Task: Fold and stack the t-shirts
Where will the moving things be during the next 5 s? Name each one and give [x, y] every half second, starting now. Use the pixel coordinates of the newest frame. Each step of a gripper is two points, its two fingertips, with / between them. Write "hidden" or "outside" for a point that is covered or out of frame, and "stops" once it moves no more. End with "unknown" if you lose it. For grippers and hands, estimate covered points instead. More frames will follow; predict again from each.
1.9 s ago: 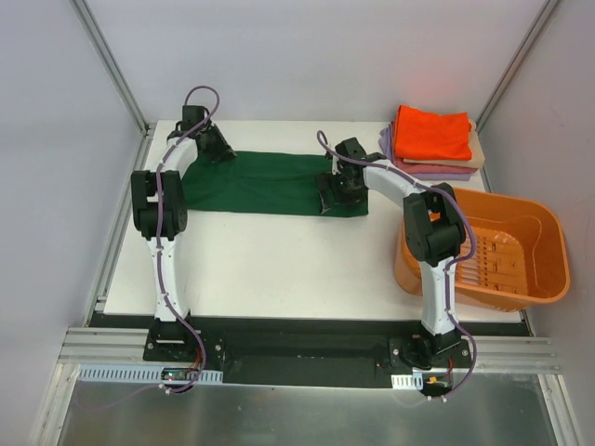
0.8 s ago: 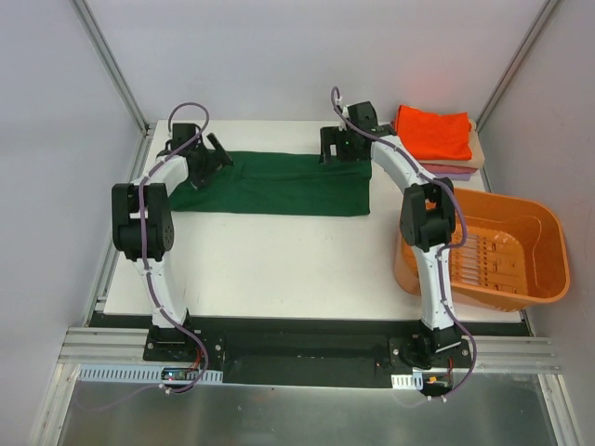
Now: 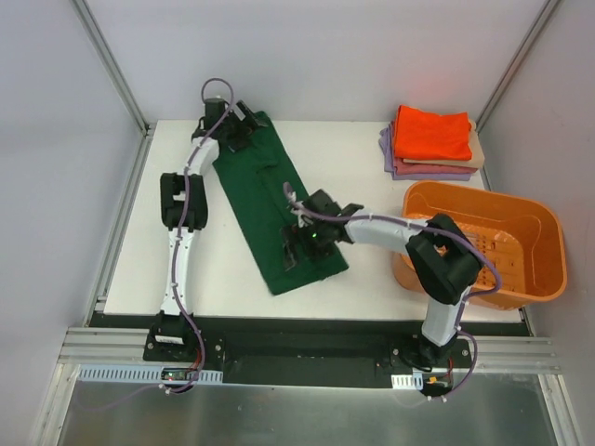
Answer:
dark green t-shirt: [275, 204] [281, 205] [283, 205] [283, 205] [283, 205] [283, 205] [285, 215] [286, 203] [286, 192] [285, 187] [285, 185]
robot's left gripper: [250, 142]/[266, 125] [289, 138]/[305, 125] [274, 111]/[293, 104] [231, 250]/[256, 238] [243, 285]/[258, 278] [254, 287]/[255, 286] [252, 291]/[254, 290] [254, 259]/[255, 259] [257, 216]/[258, 216] [258, 193]/[260, 192] [260, 188]/[262, 187]
robot's right gripper: [286, 268]/[309, 261] [274, 283]/[298, 270] [298, 241]/[326, 226] [315, 297]/[329, 271] [318, 310]/[322, 281] [317, 295]/[319, 283] [313, 300]/[313, 300] [310, 271]/[310, 271] [317, 223]/[317, 223] [318, 199]/[318, 199] [320, 193]/[320, 193]

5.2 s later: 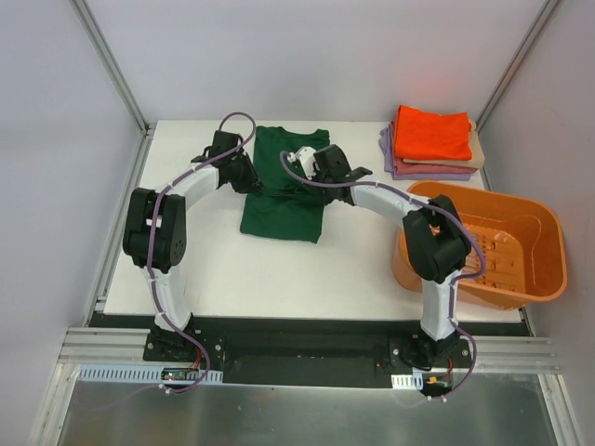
dark green t-shirt: [285, 185] [285, 185] [285, 185] [285, 185] [285, 190] [284, 200] [273, 226] [274, 227] [274, 219] [275, 212] [275, 210]
robot's left gripper: [262, 188]/[263, 187] [243, 193]/[268, 181] [233, 226]/[257, 213] [239, 230]/[253, 221] [247, 225]/[248, 224] [238, 232]/[239, 231] [217, 223]/[218, 223] [221, 211]/[222, 211] [236, 185]/[237, 184] [250, 177]/[251, 176] [235, 176]/[259, 160]
robot's right gripper: [321, 194]/[321, 194] [314, 196]/[334, 177] [307, 230]/[323, 207] [309, 253]/[318, 231] [313, 245]/[318, 231] [313, 250]/[313, 250] [294, 269]/[294, 269] [306, 244]/[307, 244] [321, 213]/[321, 213] [323, 202]/[323, 202] [318, 193]/[338, 190]

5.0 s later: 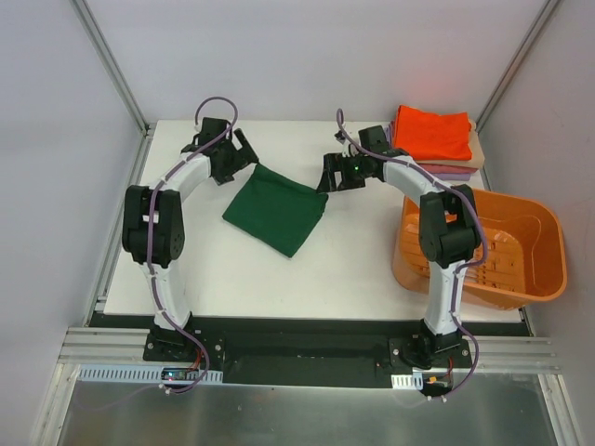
dark green t-shirt: [275, 210] [275, 210] [277, 217] [284, 232] [284, 235] [284, 235] [284, 235] [282, 238] [277, 239] [289, 215] [320, 173]
robot's left gripper: [235, 177]/[258, 160] [256, 167]/[281, 155] [261, 179]/[284, 167] [245, 218]/[272, 206] [223, 198]/[251, 185] [196, 230]/[223, 212] stops
robot's right gripper: [317, 192]/[337, 189] [296, 213]/[315, 205] [292, 221]/[311, 215] [309, 227]/[330, 219] [340, 186]/[367, 176] [314, 209]/[339, 208] [306, 225]/[333, 220] [299, 239]/[324, 230] [299, 237]/[300, 237] [309, 213]/[310, 213] [347, 159]/[347, 158]

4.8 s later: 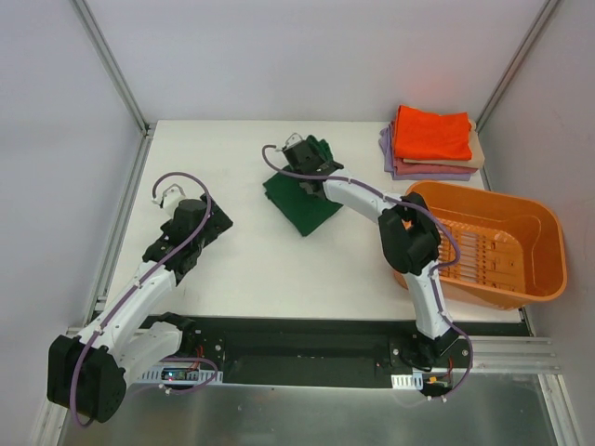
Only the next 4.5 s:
dark green t-shirt: [304, 189] [351, 142] [376, 116] [400, 101] [420, 102] [428, 112] [432, 121] stops
robot's left gripper: [198, 234]/[225, 216] [198, 236]/[225, 217] [199, 230]/[226, 212] [203, 228]/[230, 209] [206, 227]/[232, 209] [209, 220]/[236, 202] [210, 217]/[237, 199] [208, 212]/[235, 195] [205, 220]/[234, 206] [201, 225]/[231, 212]
robot's right gripper: [331, 172]/[332, 172] [367, 130]/[368, 129] [388, 109]/[389, 109] [414, 89]/[415, 89] [429, 100]/[430, 99] [451, 110]/[452, 110] [440, 116]/[470, 114] [438, 120]/[471, 122] [362, 189]/[395, 188] [360, 209]/[391, 210]

